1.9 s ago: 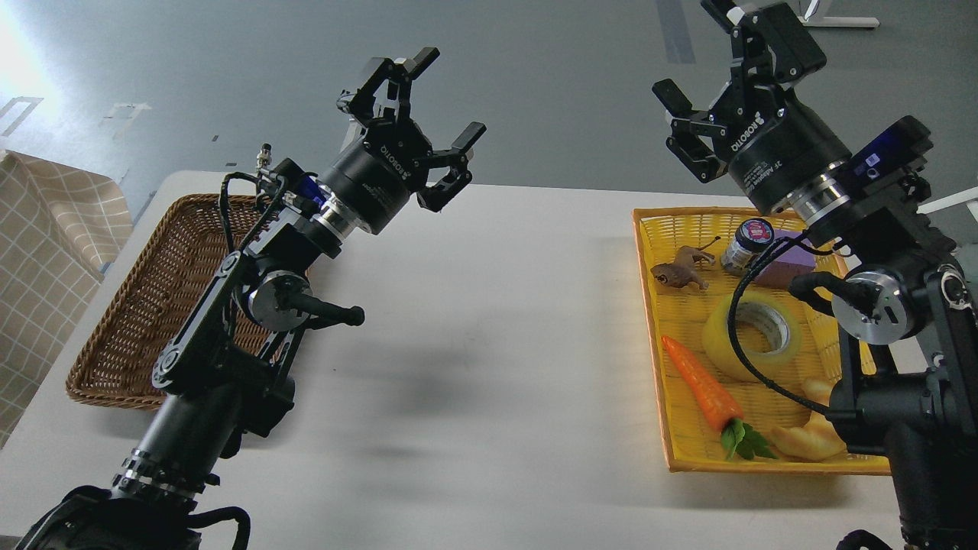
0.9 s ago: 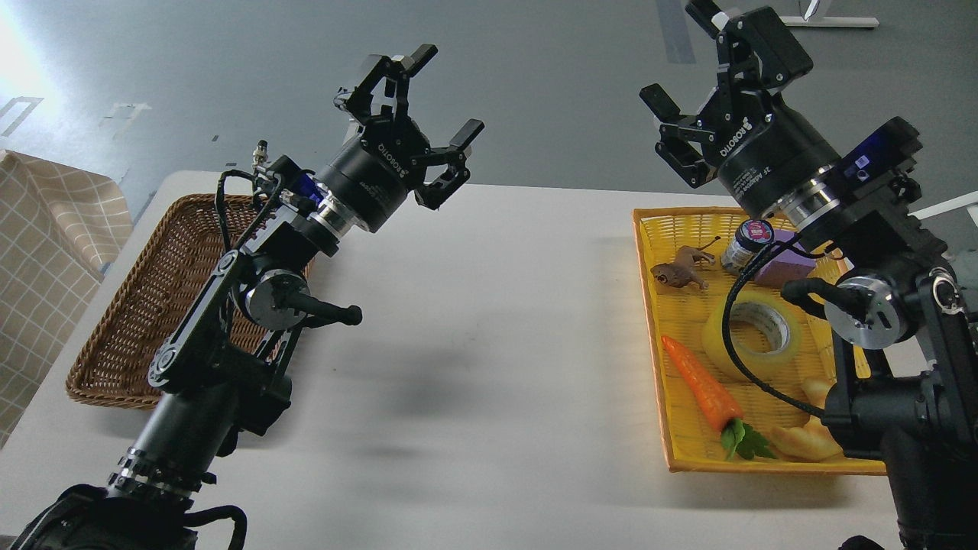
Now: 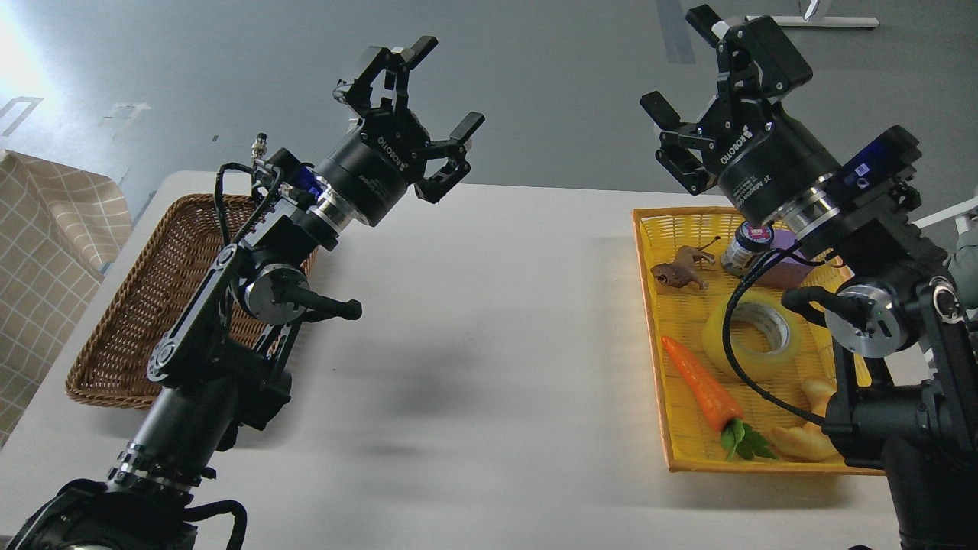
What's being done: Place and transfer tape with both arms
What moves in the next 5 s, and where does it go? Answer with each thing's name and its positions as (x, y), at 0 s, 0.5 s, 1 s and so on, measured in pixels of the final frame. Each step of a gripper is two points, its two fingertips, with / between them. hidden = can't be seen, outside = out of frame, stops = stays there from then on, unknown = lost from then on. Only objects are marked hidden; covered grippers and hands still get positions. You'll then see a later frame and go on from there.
robot's left gripper: (429, 41)/(474, 110) (430, 42)/(474, 112) (428, 46)/(471, 115) (432, 46)/(475, 115) (423, 53)/(466, 121) (423, 58)/(465, 125) (412, 62)/(454, 127) (408, 55)/(452, 121) (405, 70)/(448, 133) stops
robot's right gripper: (696, 11)/(649, 91) (697, 16)/(650, 96) outside/(648, 82) (700, 9)/(649, 91) (808, 41)/(788, 115) (905, 119)/(929, 171) (885, 124)/(923, 157) (869, 182)/(934, 195) (785, 229)/(851, 237) (800, 259)/(866, 274) (792, 276)/(851, 297)

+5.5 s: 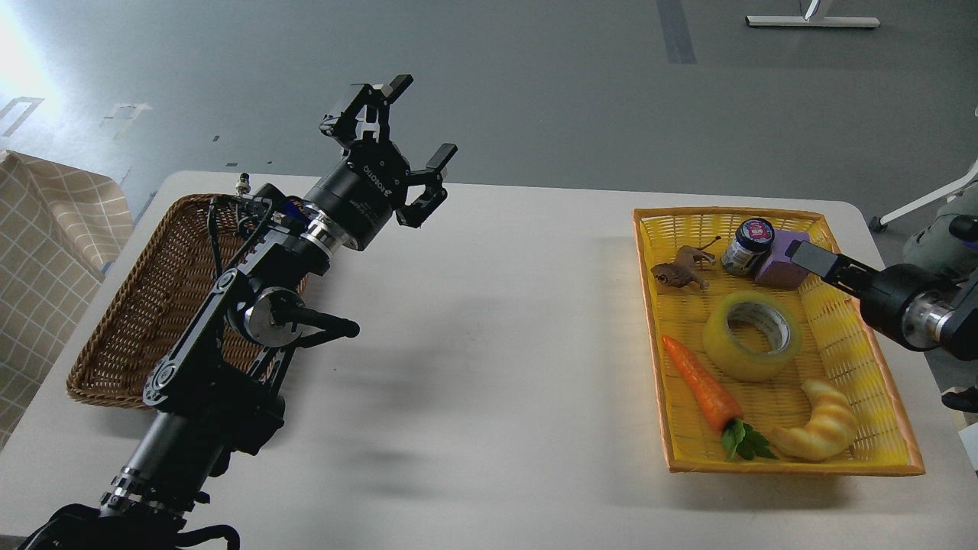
yellow tape roll: (752, 336) (752, 336) (752, 336) (751, 336) (751, 336) (750, 336) (750, 335) (745, 332) (740, 327) (736, 267) (681, 199)
robot's left gripper: (405, 79)/(447, 141) (406, 84)/(448, 146) (407, 88)/(449, 149) (406, 95)/(448, 156) (401, 100)/(443, 161) (402, 102)/(443, 163) (399, 105)/(440, 165) (398, 110)/(437, 169) stops
robot's right gripper: (792, 245)/(843, 272) (803, 243)/(855, 263) (789, 280)/(848, 290) (772, 295)/(828, 307) (748, 306)/(801, 313) (762, 319)/(794, 321) (768, 318)/(789, 319) (767, 320)/(780, 321) (766, 321)/(777, 321) (766, 284)/(777, 285) (712, 183)/(724, 182)

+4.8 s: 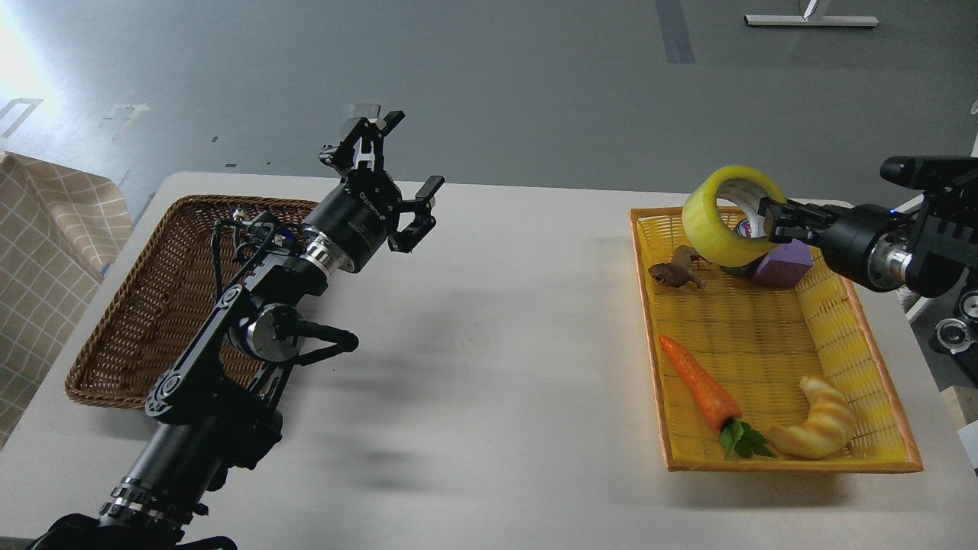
yellow tape roll: (733, 217) (630, 220) (547, 253) (497, 282) (496, 301) (490, 308) (490, 315) stops
robot's left gripper: (397, 115)/(435, 173) (400, 110)/(439, 169) (402, 107)/(441, 167) (393, 91)/(435, 151) (390, 88)/(433, 149) (377, 99)/(419, 159) (370, 96)/(414, 156) (370, 92)/(414, 153) (366, 99)/(410, 158) (364, 98)/(409, 158) (379, 97)/(423, 158)
robot's right gripper: (762, 209)/(774, 209) (615, 175)/(628, 173) (532, 209)/(546, 205) (513, 278)/(526, 274) (519, 283)/(531, 279) (507, 292)/(519, 288) (500, 308)/(519, 302) (487, 307)/(532, 295) (487, 223)/(541, 219) (558, 139)/(591, 173) (707, 11)/(671, 90)

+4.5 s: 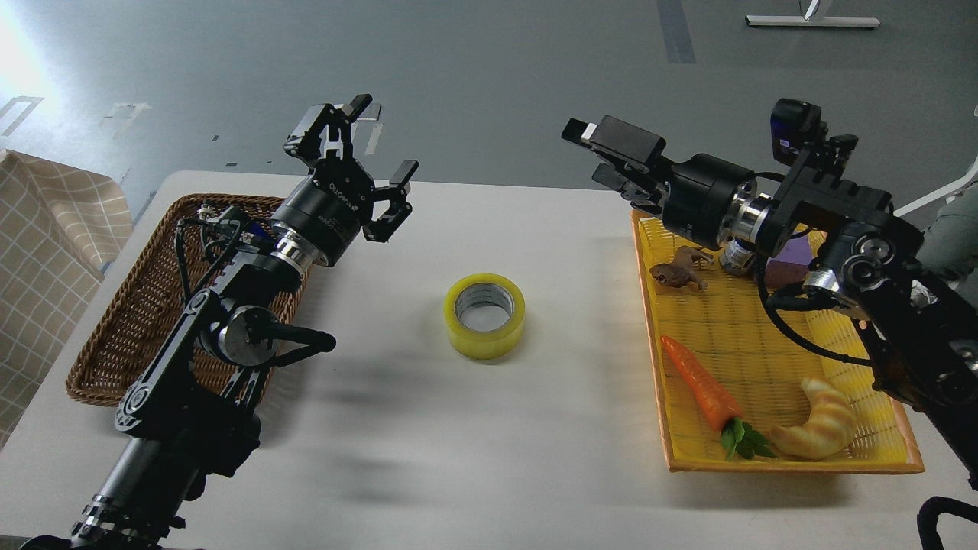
robot's left gripper: (365, 98)/(409, 158) (380, 97)/(425, 158) (381, 94)/(426, 155) (364, 75)/(423, 134) (363, 79)/(421, 138) (349, 65)/(411, 123) (380, 53)/(425, 118) (477, 112)/(442, 141) (458, 219)/(408, 221) (435, 244)/(384, 240) (473, 258)/(422, 244)
robot's right gripper: (567, 129)/(593, 170) (712, 5)/(672, 86) (742, 0)/(679, 78) (739, 7)/(675, 85) (738, 4)/(675, 82) (727, 14)/(668, 91) (718, 20)/(661, 97) (718, 40)/(663, 113) (718, 33)/(662, 108) (713, 23)/(658, 100) (713, 16)/(657, 95)

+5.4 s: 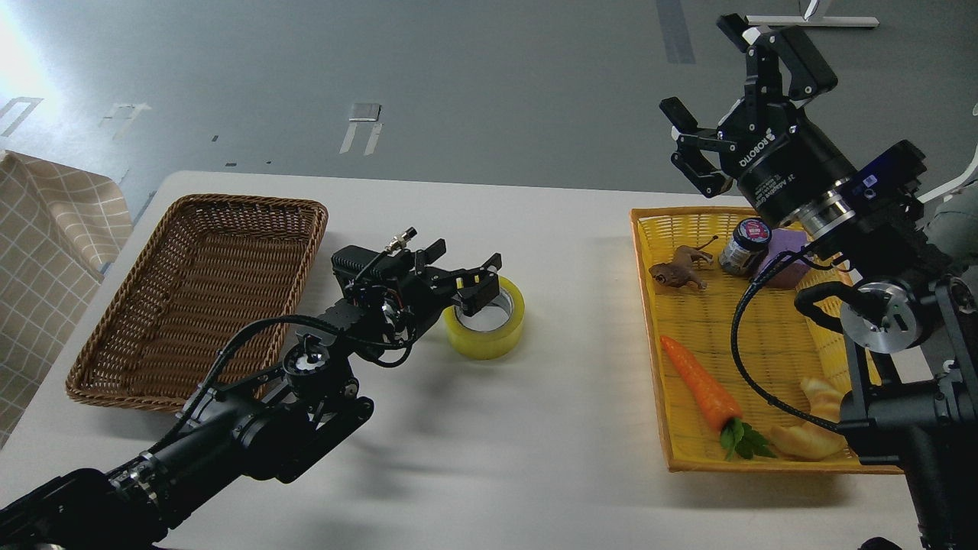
yellow tape roll: (484, 316) (484, 316) (484, 316) (484, 316) (483, 315) (487, 305) (468, 260) (344, 167) (216, 200) (184, 264) (204, 280)
robot's left gripper: (499, 259)/(447, 246) (480, 275)/(429, 259) (491, 294)/(440, 275) (485, 294)/(448, 280) (461, 286)/(454, 283) (469, 284)/(469, 284) (448, 240)/(448, 240) (330, 142)/(330, 142) (177, 183)/(177, 183) (148, 243)/(148, 243) (169, 264)/(163, 264)
robot's right gripper: (726, 17)/(669, 94) outside/(663, 77) (715, 7)/(663, 87) (717, 14)/(666, 93) (716, 48)/(667, 122) (721, 69)/(675, 139) (723, 71)/(677, 141) (723, 72)/(677, 142) (723, 73)/(677, 143) (725, 77)/(680, 147) (725, 84)/(681, 153)

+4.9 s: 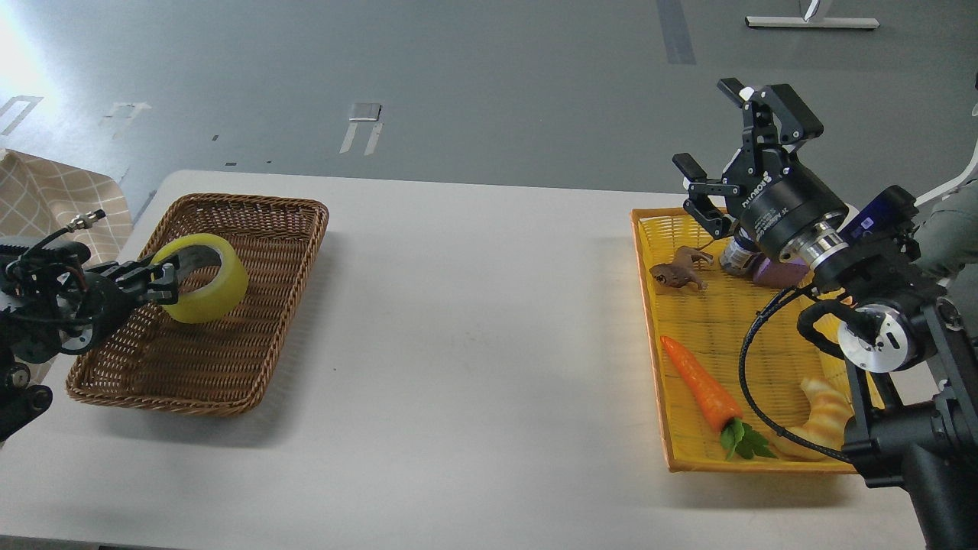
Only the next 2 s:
yellow tape roll: (200, 278) (220, 291) (232, 299) stops
robot's left gripper: (169, 260)/(166, 260) (214, 279)/(177, 275) (208, 251)/(153, 248) (245, 121)/(214, 144) outside/(353, 16)
robot's right gripper: (725, 81)/(681, 150) (722, 84)/(679, 154) (722, 95)/(680, 163) (722, 87)/(679, 156) (722, 55)/(680, 128)

